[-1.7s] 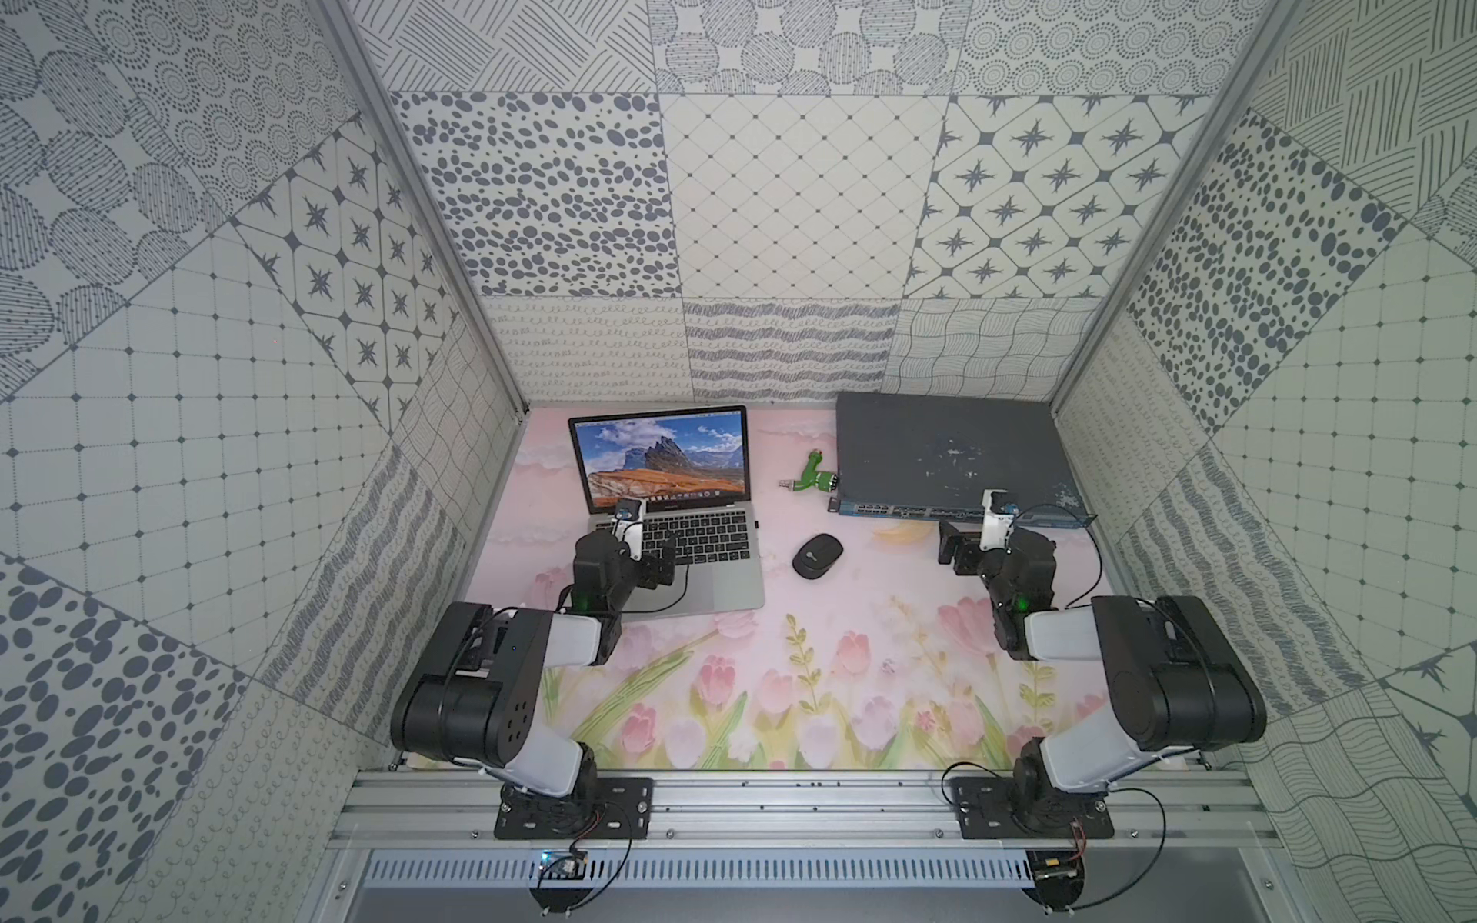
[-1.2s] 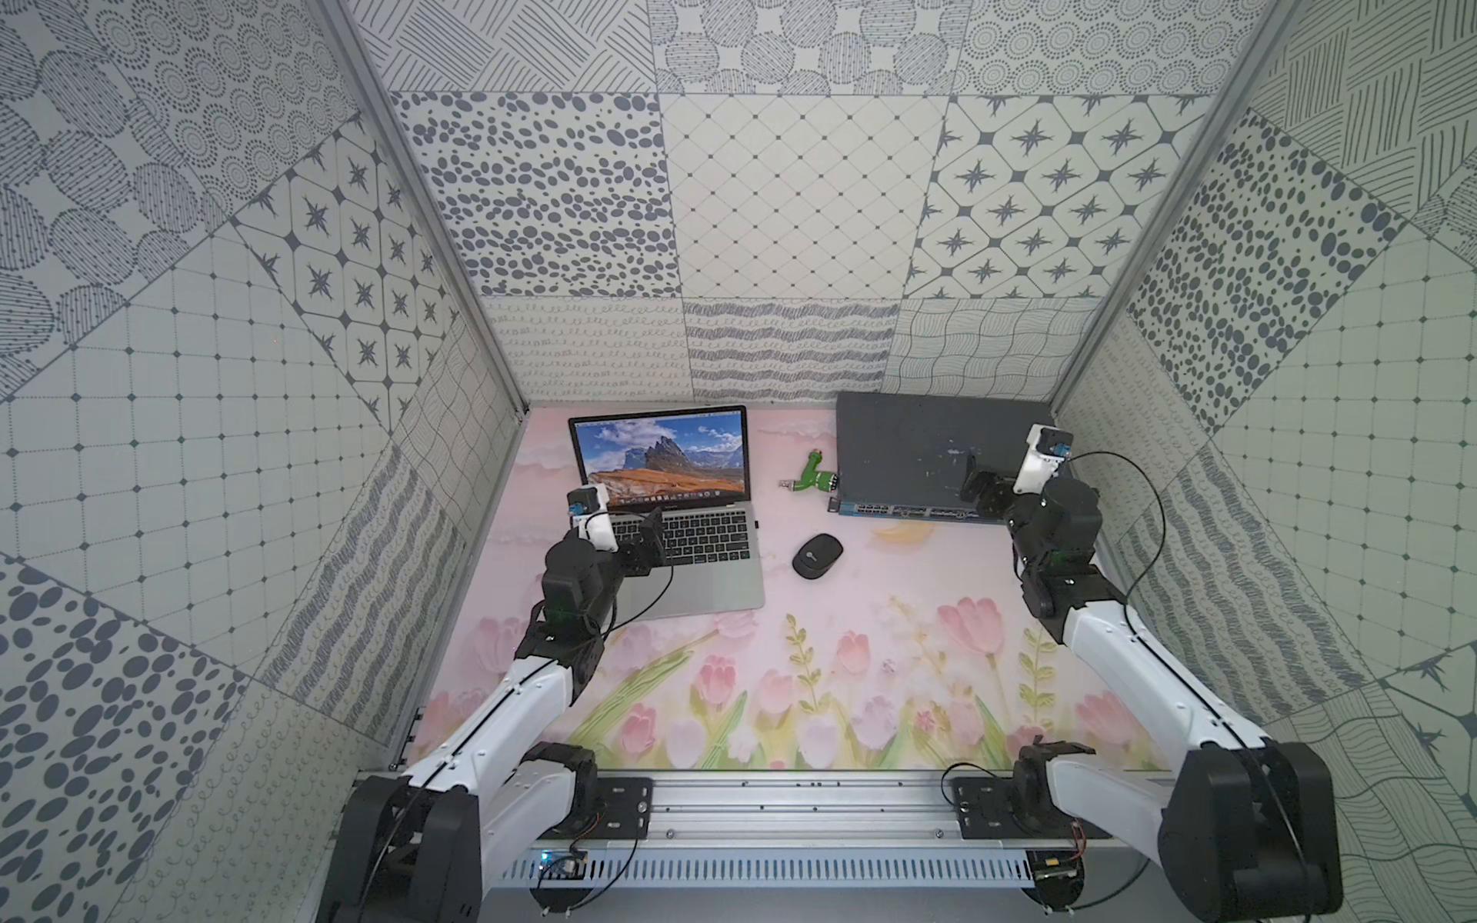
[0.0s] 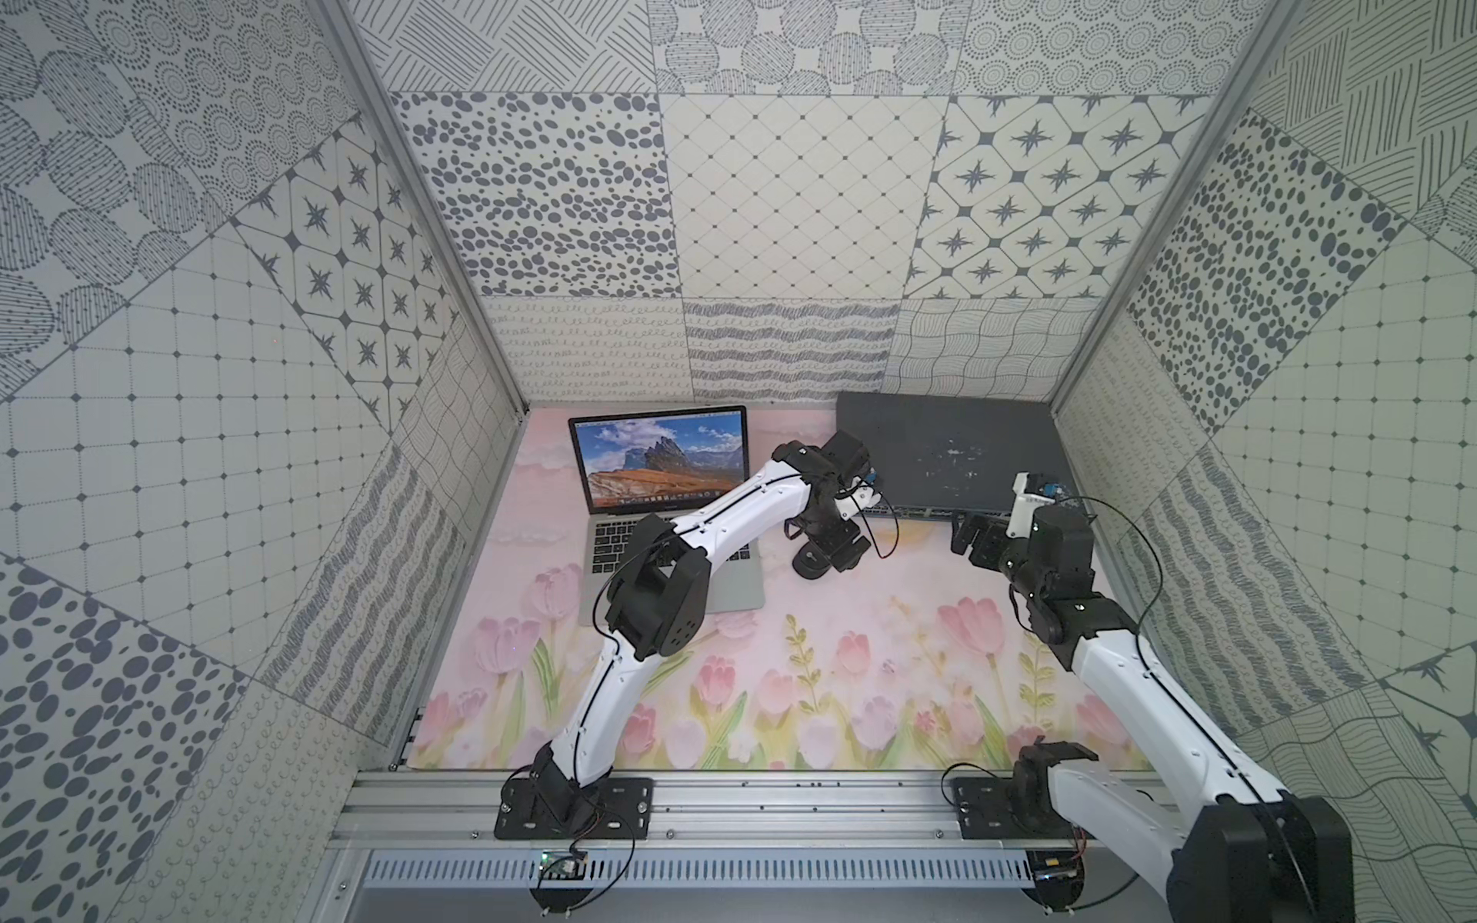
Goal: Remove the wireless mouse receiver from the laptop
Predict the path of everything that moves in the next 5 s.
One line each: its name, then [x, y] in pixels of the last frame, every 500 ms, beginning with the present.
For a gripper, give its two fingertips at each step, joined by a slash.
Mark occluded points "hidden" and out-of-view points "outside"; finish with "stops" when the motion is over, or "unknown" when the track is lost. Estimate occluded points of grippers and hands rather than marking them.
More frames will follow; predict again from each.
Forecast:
black wireless mouse: [817, 556] [817, 556] [817, 556] [817, 552] [808, 531] [812, 520] [818, 536] [821, 536] [826, 525] [825, 512] [823, 504]
robot's left gripper: [821, 532]/[856, 565] [799, 559]/[832, 589] [799, 557]/[827, 581] [806, 552]/[828, 571] [804, 546]/[831, 561] [816, 522]/[828, 537] [829, 532]/[826, 569] [835, 526]/[831, 573] [842, 517]/[839, 562] [835, 510]/[834, 559] [812, 520]/[816, 579]
robot's right gripper: [955, 513]/[1007, 527] [948, 517]/[998, 530] [944, 517]/[993, 530] [943, 519]/[991, 532] [929, 516]/[970, 525] [877, 549]/[880, 517] [867, 544]/[859, 532] [838, 532]/[800, 546] [844, 527]/[806, 540] [829, 523]/[813, 530] [847, 493]/[833, 500]

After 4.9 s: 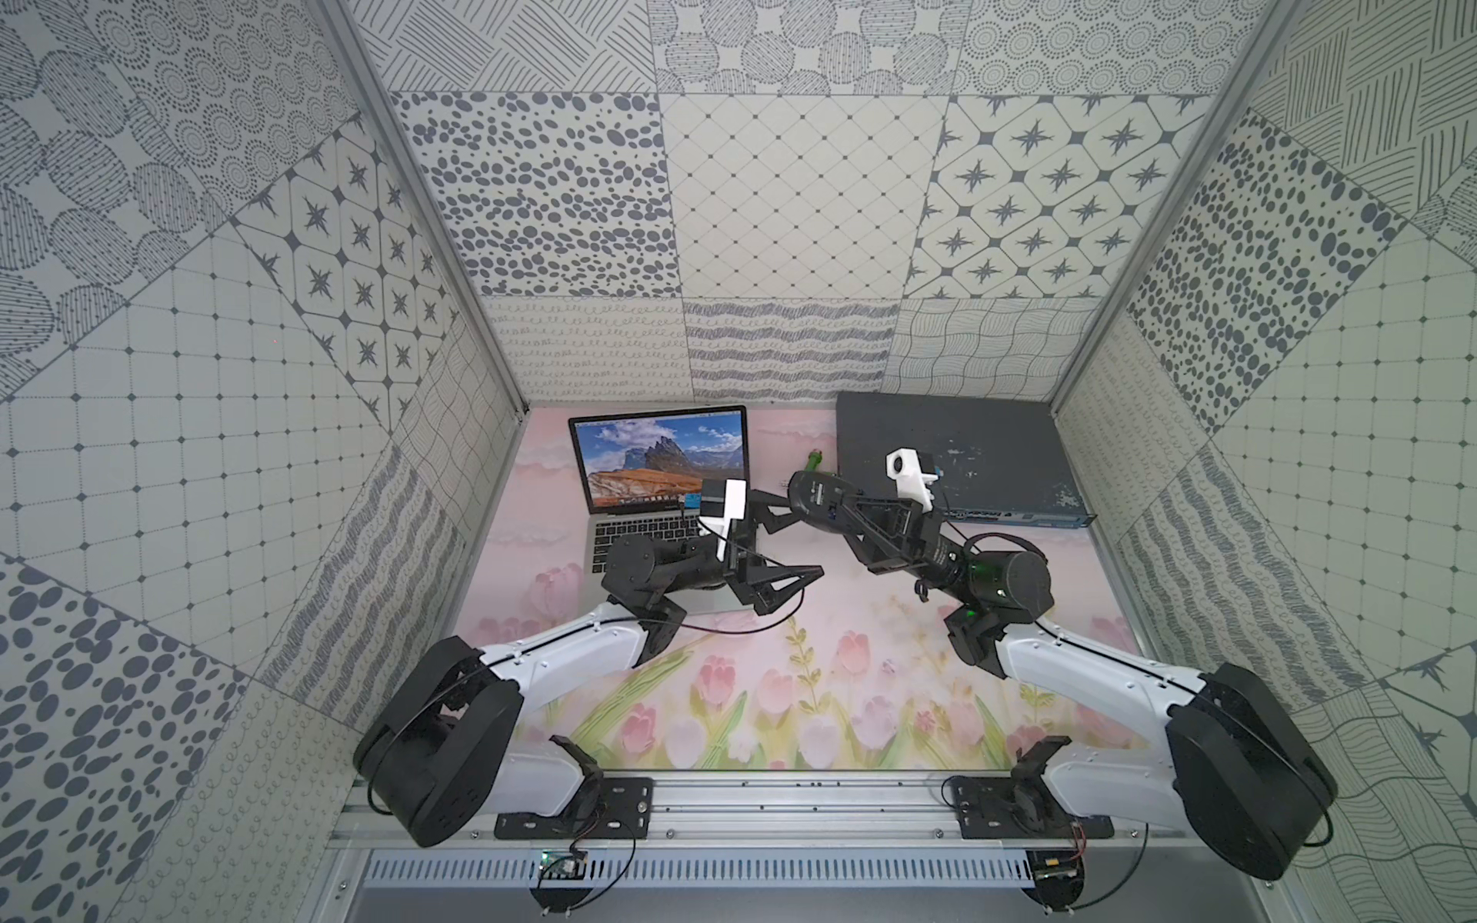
black wireless mouse: [824, 501] [819, 524] [815, 547] [812, 555] [809, 563] [806, 571] [805, 574] [798, 580] [789, 587] [781, 592] [772, 585]
black battery cover: [808, 491] [802, 518] [796, 545] [794, 553] [791, 562] [788, 571] [789, 574] [819, 593] [817, 603] [820, 630] [803, 626]
robot's left gripper: [818, 512]/[821, 573] [771, 534]/[785, 558] [765, 577]/[782, 575] [764, 586]/[779, 576] [761, 581]/[771, 577] [782, 570]/[793, 563] [790, 571]/[794, 569] [786, 576]/[790, 574] [775, 583]/[780, 580] stops
robot's right gripper: [845, 499]/[829, 505] [829, 515]/[823, 521] [826, 543]/[822, 548] [816, 547]/[812, 553] [817, 557]/[814, 564] [813, 568]/[811, 575] [812, 569]/[810, 575] [811, 565]/[809, 575] [807, 572]/[808, 585] [819, 566]/[817, 580] [856, 543]/[865, 551]

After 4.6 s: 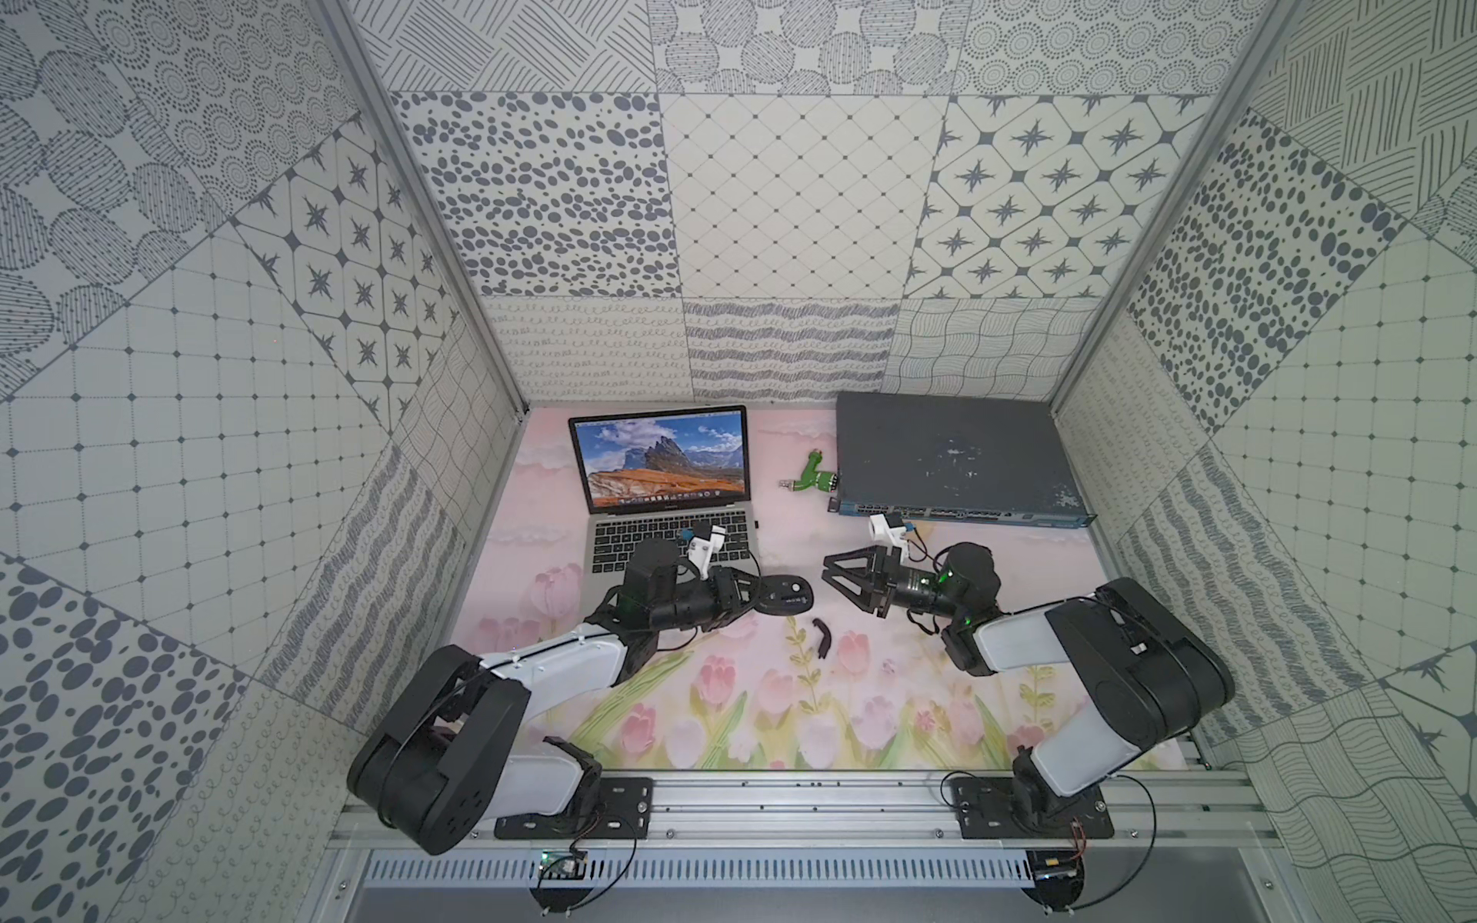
black wireless mouse: [780, 593] [770, 583] [737, 589] [726, 605] [726, 620] [728, 634] [743, 665] [757, 674] stops
black battery cover: [822, 637] [799, 623] [794, 621] [792, 621] [825, 605] [867, 585] [895, 584] stops
robot's left gripper: [769, 593]/[775, 588] [763, 586]/[769, 581] [723, 583]/[731, 579] [713, 604]/[723, 601] [712, 611]/[721, 608] [714, 622]/[722, 618] [733, 660]/[741, 655] [732, 666]/[753, 654] [686, 579]/[720, 568] [606, 513]/[644, 499] [583, 548]/[614, 537]
robot's right gripper: [827, 561]/[824, 575] [854, 551]/[866, 556] [803, 622]/[824, 617] [797, 623]/[813, 619] [807, 614]/[812, 613] [841, 590]/[843, 590] [906, 583]/[910, 584] [897, 576]/[918, 582] [818, 567]/[843, 556] [779, 561]/[784, 531] [775, 539]/[774, 509]

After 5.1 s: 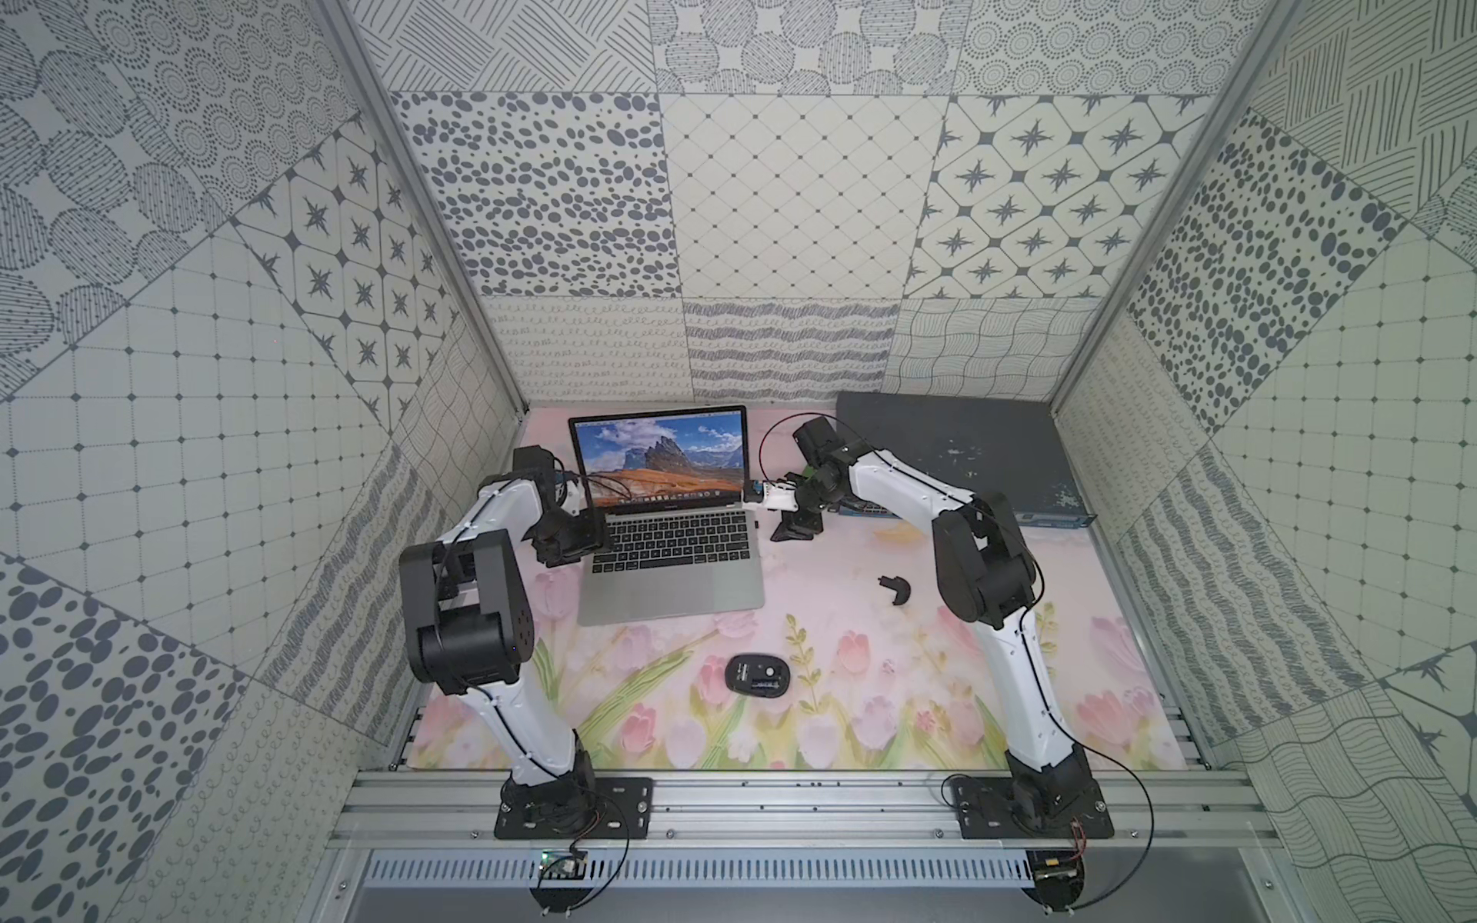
small USB receiver: [757, 524] [757, 524] [757, 524] [757, 524] [756, 524] [754, 527] [762, 531] [812, 538] [801, 545] [778, 583] [768, 595]
robot's left gripper: [584, 557]/[614, 547] [575, 565]/[597, 557] [576, 565]/[598, 557] [576, 566]/[599, 557] [576, 566]/[599, 557] [576, 566]/[599, 557] [576, 566]/[600, 557] [573, 563]/[598, 554] [639, 532]/[659, 525] [753, 589]/[762, 586] [766, 591]/[772, 588]
robot's right gripper: [775, 538]/[772, 509] [775, 538]/[772, 513] [760, 538]/[756, 520] [758, 536]/[756, 521] [758, 536]/[757, 522] [756, 531]/[755, 525] [771, 536]/[771, 530] [816, 541]/[817, 536] [810, 555]/[811, 547] [785, 596]/[786, 586] [777, 607]/[777, 597]

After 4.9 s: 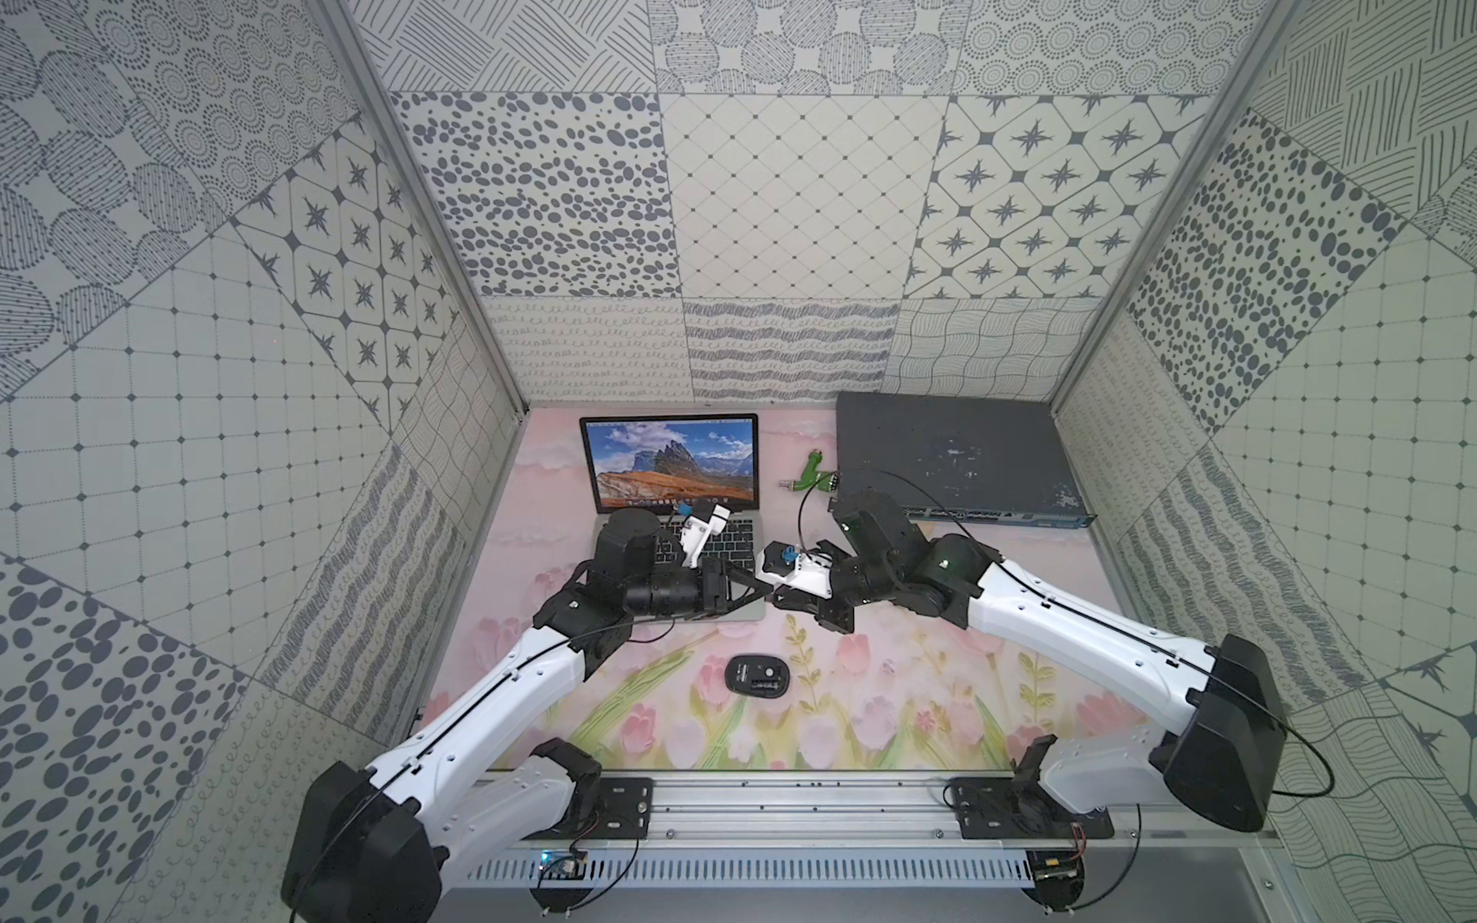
small USB receiver: [768, 595] [768, 595] [771, 595] [782, 592] [788, 583] [784, 574] [780, 582] [780, 586] [780, 588] [797, 588] [793, 633]
robot's left gripper: [765, 589]/[772, 587] [763, 594]/[771, 590] [768, 596]/[772, 595] [774, 597]/[775, 597] [787, 576]/[787, 576] [777, 576]/[776, 577] [775, 584]/[773, 584] [776, 587]/[775, 588] [776, 588]/[775, 589] [774, 578]/[756, 584] [729, 610]/[745, 599]
robot's right gripper: [777, 606]/[777, 597] [777, 606]/[778, 597] [777, 606]/[778, 596] [779, 611]/[781, 587] [811, 629]/[815, 580] [792, 598]/[797, 562] [788, 592]/[790, 561] [782, 595]/[782, 569] [780, 594]/[780, 579] [788, 594]/[788, 579] [797, 637]/[798, 625]

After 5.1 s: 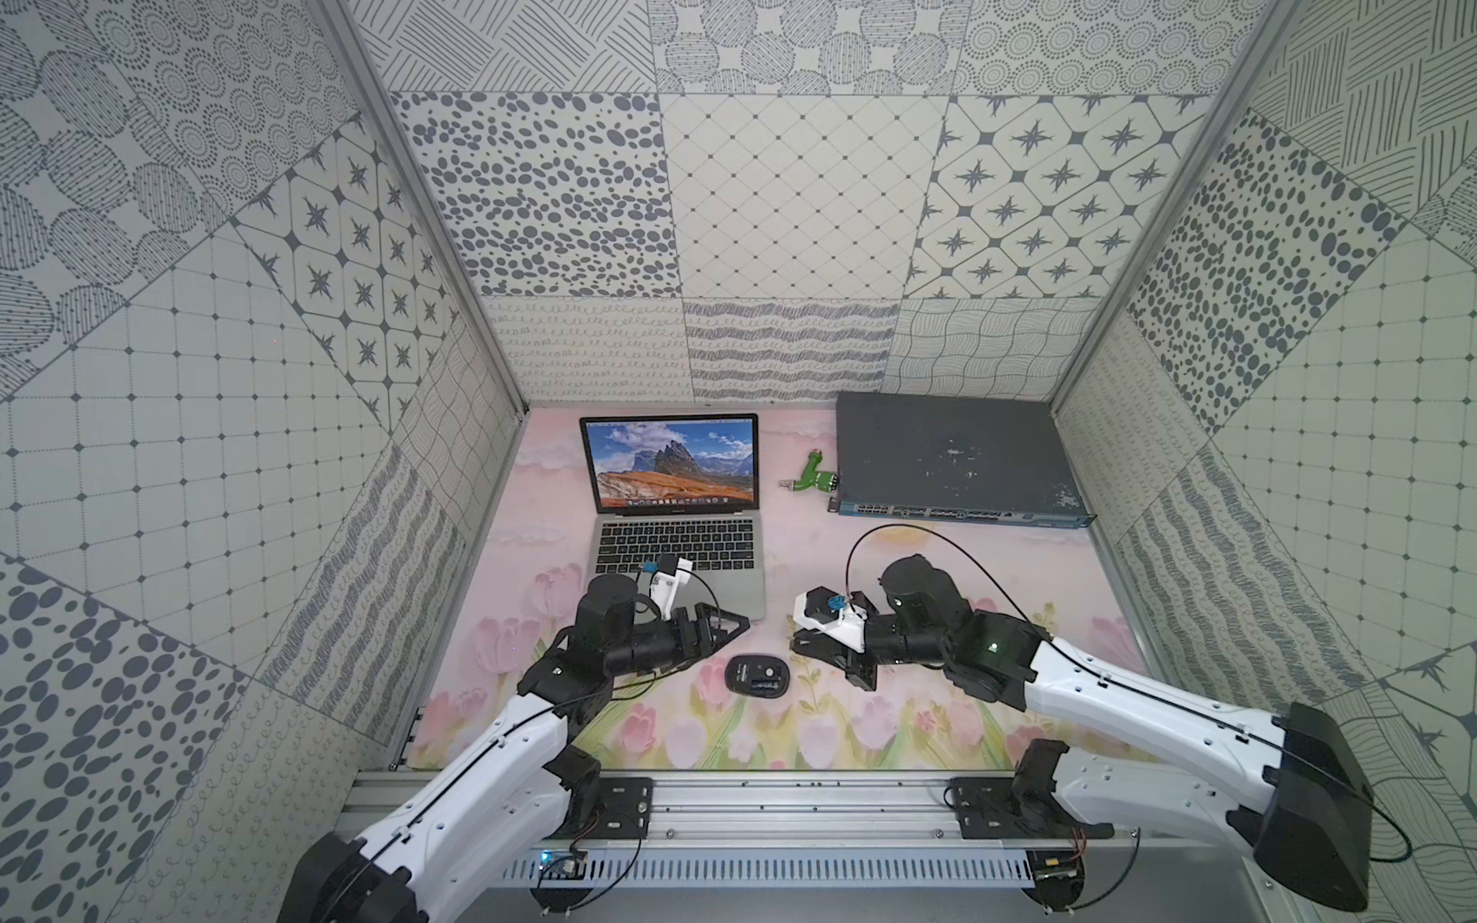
small USB receiver: [792, 644] [773, 672] stops
robot's left gripper: [728, 635]/[747, 623] [708, 686]/[731, 675] [718, 683]/[741, 675] [731, 677]/[756, 673] [739, 675]/[762, 673] [743, 673]/[764, 671] stops
robot's right gripper: [794, 651]/[796, 640] [785, 688]/[787, 677] [779, 668]/[781, 658] stops

